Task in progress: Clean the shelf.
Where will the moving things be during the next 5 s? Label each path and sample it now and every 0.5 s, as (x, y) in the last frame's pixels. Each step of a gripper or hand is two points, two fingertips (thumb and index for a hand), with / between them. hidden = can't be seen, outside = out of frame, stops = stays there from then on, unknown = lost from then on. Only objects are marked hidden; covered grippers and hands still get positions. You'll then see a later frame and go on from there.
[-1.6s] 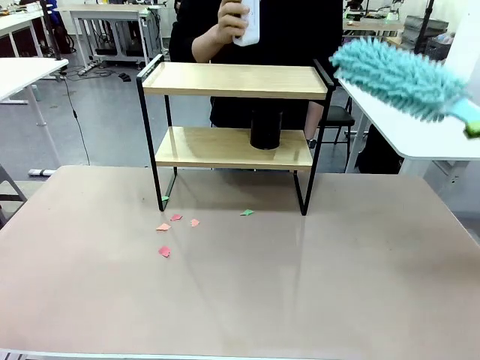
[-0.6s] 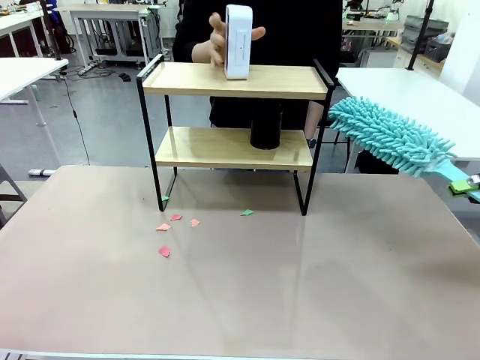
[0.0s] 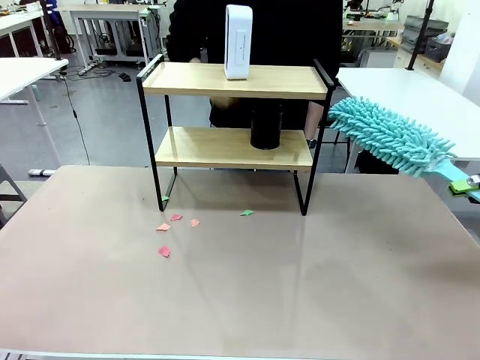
teal microfiber duster: (401, 142) (402, 139) (404, 137) (419, 118) (427, 103) (397, 201) (388, 211) (362, 222) (332, 232) (305, 230) (277, 229)
left gripper: outside outside outside outside outside (0, 214)/(43, 239) (5, 224)/(77, 252) (71, 219)/(120, 246) (140, 214)/(160, 239) (164, 225)/(178, 246) (187, 236)/(196, 252)
right gripper: (450, 187)/(450, 193) (452, 185)/(452, 191) (455, 182)/(454, 188) (475, 166)/(474, 172) outside outside outside outside (465, 223)/(455, 219) (434, 220)/(425, 217) (403, 217)/(395, 214)
human hand on the left: (227, 97)/(223, 107) (223, 119)/(218, 129) (220, 141)/(213, 152) (217, 159)/(209, 169) stops

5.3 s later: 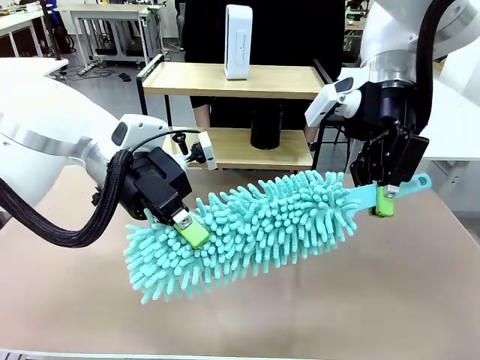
teal microfiber duster: (261, 229) (261, 229) (262, 230) (264, 233) (265, 234) (261, 230) (241, 215) (184, 183) (86, 132) (44, 114) (52, 132)
left gripper: (201, 242)/(207, 256) (202, 245)/(208, 259) (204, 251)/(209, 263) (207, 263)/(210, 267) (212, 273)/(212, 270) (207, 270)/(207, 267) (183, 254)/(185, 251) (121, 223)/(125, 224) (30, 165)/(32, 172) (14, 128)/(14, 140) (47, 138)/(47, 147)
right gripper: (384, 215)/(377, 212) (384, 215)/(378, 212) (385, 215)/(378, 212) (385, 215)/(379, 212) (385, 215)/(379, 212) (391, 212)/(380, 211) (420, 198)/(386, 204) (455, 190)/(412, 200) (478, 191)/(455, 204) (478, 188)/(466, 209) (478, 181)/(459, 205)
human hand on the left: (217, 159)/(209, 169) (217, 159)/(209, 169) (217, 159)/(209, 169) (217, 159)/(209, 169) (217, 159)/(209, 169) (217, 159)/(209, 169) (217, 159)/(209, 169) (217, 159)/(209, 169) (216, 159)/(209, 169) (185, 144)/(182, 157) (110, 108)/(117, 129)

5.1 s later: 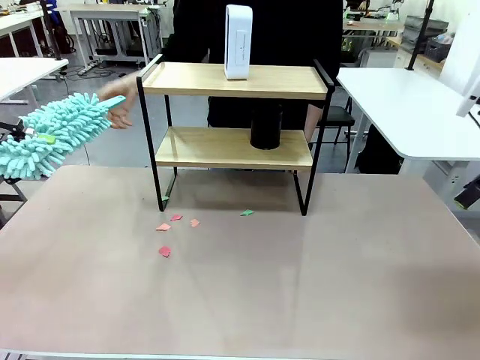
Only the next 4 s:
teal microfiber duster: (54, 136) (54, 135) (55, 132) (62, 124) (78, 84) (131, 33) (225, 38) (220, 41) (231, 34)
left gripper: (54, 139)/(54, 148) (54, 139)/(54, 148) (51, 133)/(55, 157) (43, 125)/(57, 164) (32, 118)/(54, 168) (29, 132)/(56, 183) (46, 172)/(77, 220) (59, 175)/(83, 222) (57, 174)/(83, 221)
right gripper: (478, 180)/(458, 205) (478, 180)/(458, 205) (478, 180)/(458, 205) (478, 180)/(458, 205) (478, 179)/(458, 204) (463, 171)/(444, 202) (420, 152)/(409, 197) (413, 166)/(407, 211) (413, 166)/(407, 211)
human hand on the left: (95, 101)/(103, 123) (101, 95)/(95, 101) (103, 96)/(92, 95) (105, 90)/(94, 89) (118, 70)/(108, 74) (135, 47)/(128, 58) outside (231, 93)/(236, 101) outside

